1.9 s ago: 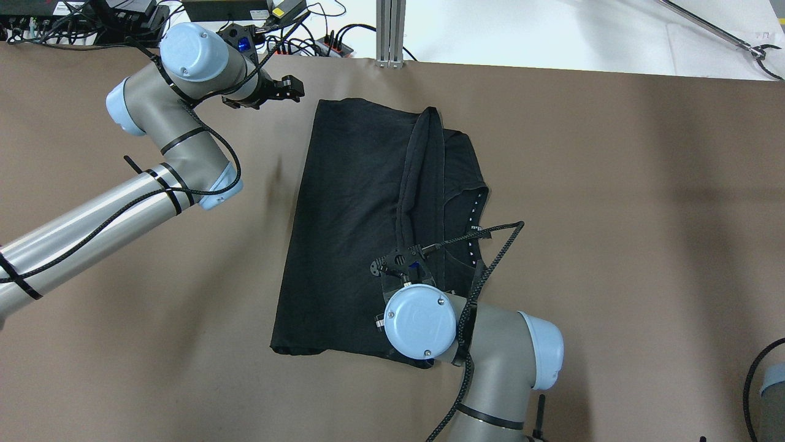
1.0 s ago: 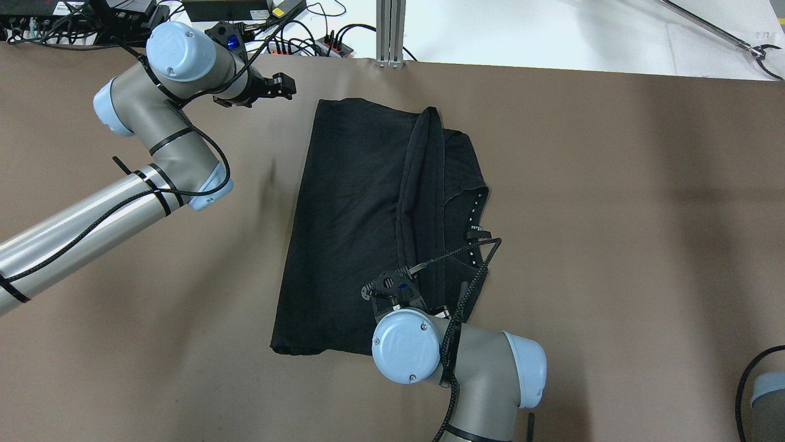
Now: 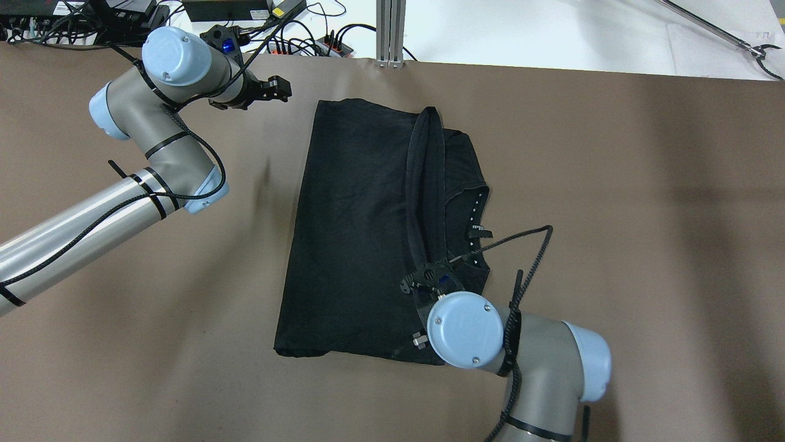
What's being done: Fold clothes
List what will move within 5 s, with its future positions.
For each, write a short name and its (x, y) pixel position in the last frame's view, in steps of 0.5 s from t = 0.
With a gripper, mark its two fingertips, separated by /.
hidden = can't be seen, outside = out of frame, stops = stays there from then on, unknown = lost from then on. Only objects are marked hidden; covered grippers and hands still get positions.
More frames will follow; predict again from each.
black T-shirt: (379, 233) (390, 261) (395, 273) stops
robot's left gripper: (248, 105)/(285, 98) (251, 107)/(288, 100) (252, 109)/(289, 101) (251, 109)/(288, 102) (249, 110)/(285, 103) (247, 112)/(284, 104) (247, 112)/(284, 104) (252, 112)/(289, 103) (260, 115)/(297, 106) (278, 116)/(315, 107) (284, 116)/(320, 107)
robot's right gripper: (452, 366)/(452, 366) (455, 383)/(456, 383) (446, 359)/(481, 352) (430, 303)/(475, 293) (426, 272)/(467, 263) (460, 254)/(499, 242) (473, 246)/(511, 232) (433, 247)/(474, 265) (443, 312)/(473, 344) (455, 360)/(482, 392) (449, 375)/(476, 404)

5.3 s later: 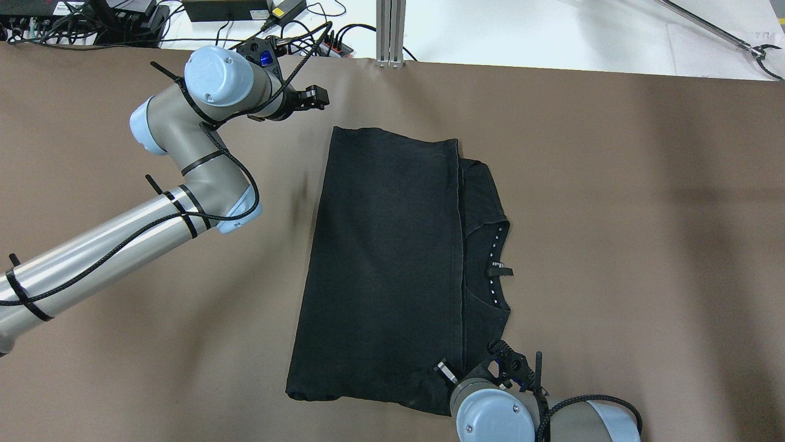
robot's left gripper: (284, 116)/(321, 107) (286, 113)/(323, 104) (288, 112)/(325, 103) (290, 111)/(328, 101) (295, 140)/(334, 123) (258, 281)/(297, 257) (270, 376)/(301, 353) (280, 403)/(307, 384) (281, 402)/(305, 385) (283, 399)/(302, 386) (295, 391)/(298, 389)
robot's right gripper: (446, 375)/(472, 404) (444, 378)/(465, 401) (449, 385)/(457, 394) (447, 387)/(449, 388) (445, 385)/(447, 387) (449, 383)/(451, 385) stops

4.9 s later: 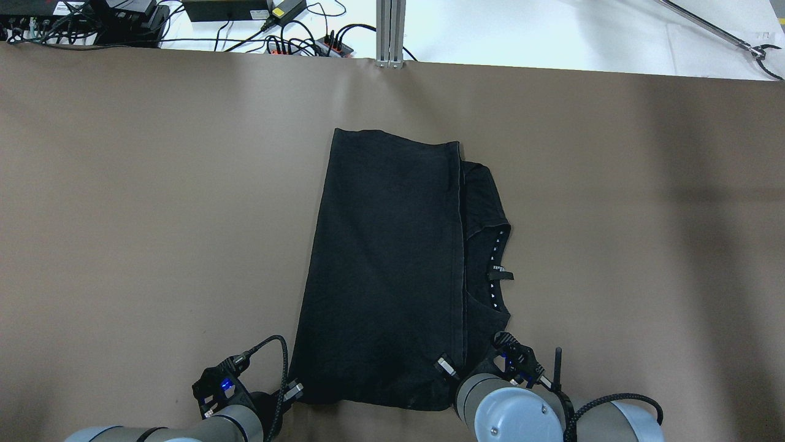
black T-shirt: (394, 273) (396, 272) (402, 268) (406, 256) (416, 223) (423, 200) stops
robot's left gripper: (292, 393)/(300, 388) (297, 389)/(298, 388) (294, 386)/(295, 385) (312, 267)/(313, 266) (319, 187)/(320, 186) (333, 142)/(335, 140) (311, 126)/(340, 104) (321, 128)/(354, 104) (321, 129)/(355, 104) (307, 129)/(340, 105) (298, 132)/(331, 109)
robot's right gripper: (452, 381)/(454, 383) (459, 382)/(461, 384) (464, 363)/(465, 365) (473, 255)/(474, 257) (465, 193)/(467, 194) (464, 133)/(476, 142) (467, 109)/(500, 131) (458, 133)/(495, 150) (441, 159)/(479, 164) (449, 147)/(487, 148) (488, 104)/(526, 113)

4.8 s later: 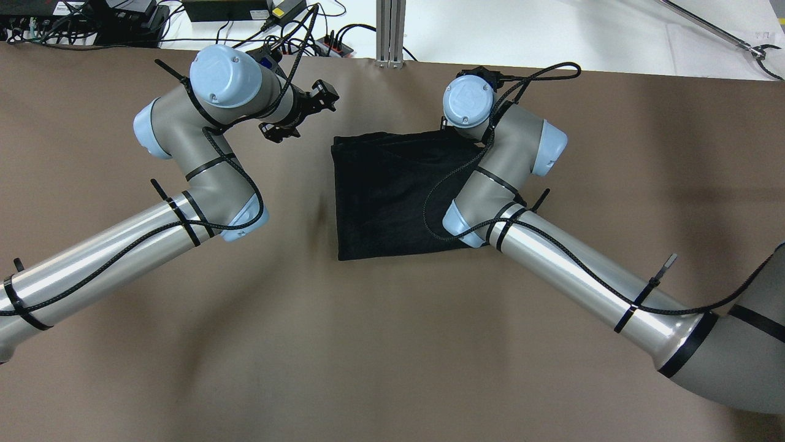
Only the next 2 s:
robot's left gripper: (300, 132)/(332, 108) (294, 126)/(327, 102) (207, 112)/(245, 100) (48, 89)/(94, 96) outside
robot's right gripper: (465, 119)/(503, 125) (528, 107)/(568, 113) (626, 115)/(670, 105) (728, 124)/(772, 102) outside

